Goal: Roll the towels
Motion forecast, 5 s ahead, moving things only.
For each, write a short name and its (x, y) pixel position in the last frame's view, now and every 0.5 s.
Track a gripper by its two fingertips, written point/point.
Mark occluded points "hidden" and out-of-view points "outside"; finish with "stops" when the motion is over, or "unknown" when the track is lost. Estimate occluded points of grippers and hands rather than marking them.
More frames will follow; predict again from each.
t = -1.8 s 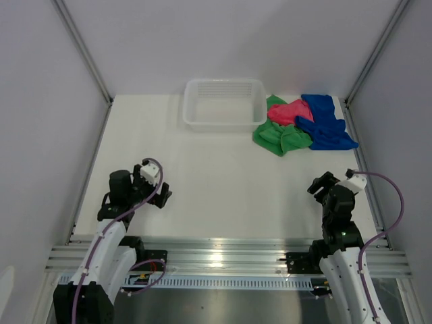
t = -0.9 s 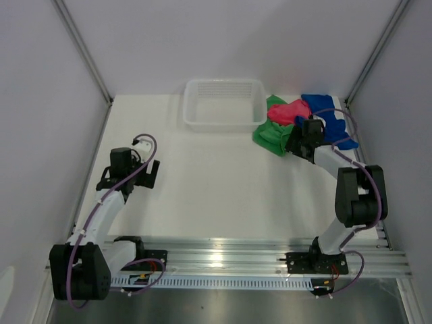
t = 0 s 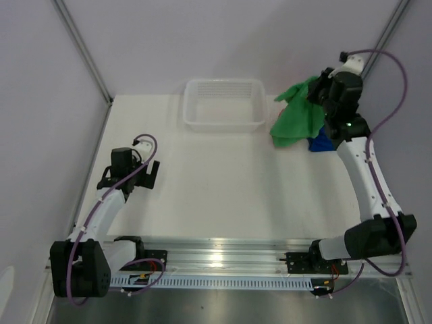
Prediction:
green towel: (298, 115) (268, 121) (232, 160) (202, 192) (202, 192) (209, 185) (215, 192) (223, 209) (234, 198) stops
robot's left gripper: (131, 171)/(152, 178) (130, 170)/(151, 177) (129, 167)/(151, 175) (169, 179)/(182, 197) (186, 196)/(191, 210) (175, 188)/(175, 188) (163, 187)/(163, 187) (175, 177)/(175, 177) (174, 158)/(183, 170) (173, 206)/(175, 222) (170, 208)/(170, 208)
robot's right gripper: (311, 83)/(311, 83) (263, 76)/(263, 76) (193, 173)/(205, 171) (227, 153)/(235, 152) (212, 179)/(220, 179) (232, 176)/(232, 176) (255, 184)/(255, 184) (267, 163)/(267, 163) (269, 162)/(281, 164) (280, 202)/(292, 207) (275, 210)/(287, 214)

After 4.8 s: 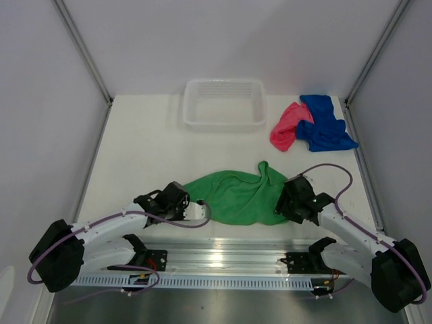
green towel: (234, 198) (232, 197) (230, 195) (228, 193) (228, 196) (228, 199) (215, 179) (214, 151) (213, 177) (212, 185) (211, 188)
robot's left gripper: (173, 204)/(174, 213) (155, 193)/(155, 193) (152, 195)/(152, 195) (152, 195)/(152, 195) (143, 175)/(143, 175) (130, 168)/(131, 168) (142, 142)/(142, 142) (139, 141)/(139, 141) (144, 197)/(144, 198) (141, 203)/(144, 212) (145, 192)/(149, 205)
robot's right gripper: (275, 211)/(287, 217) (260, 183)/(272, 179) (276, 222)/(277, 208) (279, 219)/(279, 217) (280, 189)/(280, 189) (298, 171)/(298, 171) (292, 135)/(292, 135) (285, 149)/(285, 149) (279, 203)/(279, 203) (281, 214)/(281, 214) (281, 213)/(281, 213)

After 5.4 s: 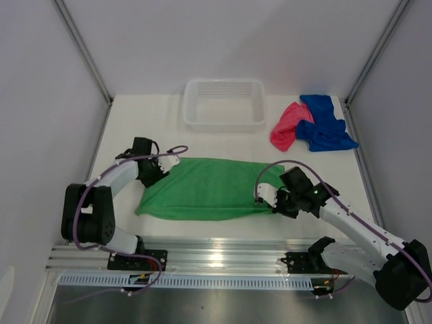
robot's left gripper: (150, 177)/(154, 184) (149, 159)/(153, 163) (139, 157)/(145, 164) (142, 211)/(143, 216) (144, 201)/(146, 209) (145, 190)/(147, 198) (145, 186)/(147, 196) (145, 174)/(149, 184) (150, 187)/(153, 195) (152, 191)/(152, 192) (148, 186)/(149, 187)
robot's right gripper: (280, 212)/(280, 212) (282, 207)/(282, 207) (280, 204)/(280, 204) (279, 199)/(279, 199) (279, 199)/(279, 199) (278, 199)/(278, 199) (278, 200)/(278, 200) (278, 201)/(278, 201) stops

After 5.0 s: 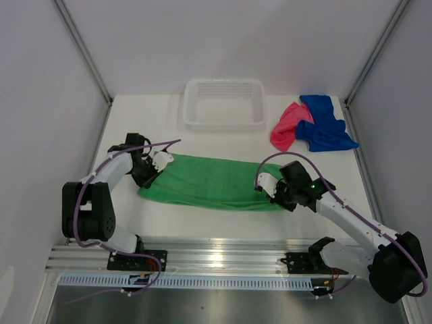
robot's left gripper: (148, 185)/(149, 187) (147, 186)/(147, 186) (141, 191)/(141, 191) (144, 166)/(144, 166) (148, 160)/(148, 160) (150, 160)/(150, 160) (151, 160)/(151, 160) (150, 159)/(150, 159) (149, 159)/(151, 160) (143, 151)/(151, 156) (146, 155)/(155, 159)
robot's right gripper: (279, 203)/(279, 203) (280, 205)/(280, 205) (281, 211)/(281, 211) (280, 187)/(280, 187) (282, 175)/(282, 175) (282, 172)/(284, 170) (283, 169)/(283, 169) (283, 169)/(283, 169) (283, 168)/(287, 166) (287, 157)/(292, 155) (279, 167)/(286, 166)

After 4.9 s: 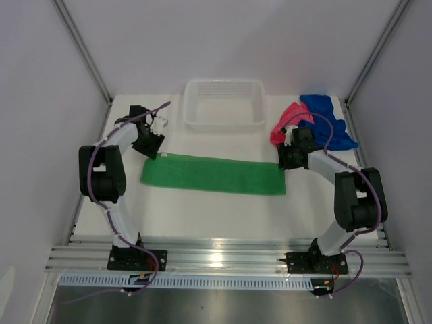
robot's left gripper: (146, 154)/(155, 158) (152, 165)/(152, 165) (151, 175)/(151, 175) (147, 171)/(153, 173) (150, 167)/(151, 168) (150, 170)/(151, 170) (150, 169)/(150, 170) (150, 167)/(151, 167) (149, 168)/(150, 169) (151, 171)/(151, 171) (150, 165)/(150, 165)
robot's right gripper: (279, 166)/(286, 165) (278, 170)/(282, 170) (278, 176)/(278, 176) (277, 176)/(282, 175) (281, 175)/(283, 175) (282, 175)/(283, 175) stops

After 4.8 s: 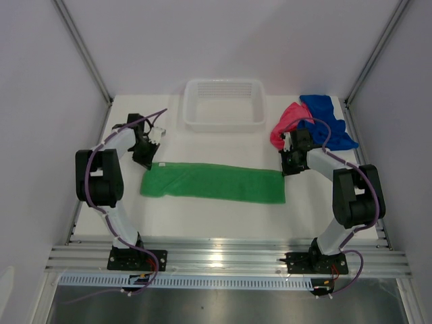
robot's left gripper: (151, 168)/(151, 168) (151, 164)/(151, 164) (150, 159)/(150, 159) (149, 156)/(149, 156) (148, 159)/(150, 160) (142, 155)/(148, 158) (149, 178)/(153, 181) (150, 181)/(155, 183) (148, 180)/(155, 183) (145, 182)/(152, 185) (145, 185)/(152, 187)
robot's right gripper: (284, 174)/(284, 174) (285, 172)/(285, 172) (286, 170)/(286, 170) (286, 171)/(286, 171) (284, 171)/(288, 170) (290, 162)/(291, 162) (276, 189)/(276, 189) (282, 186)/(286, 187) (281, 194)/(291, 199) (282, 192)/(290, 197) (282, 186)/(292, 191)

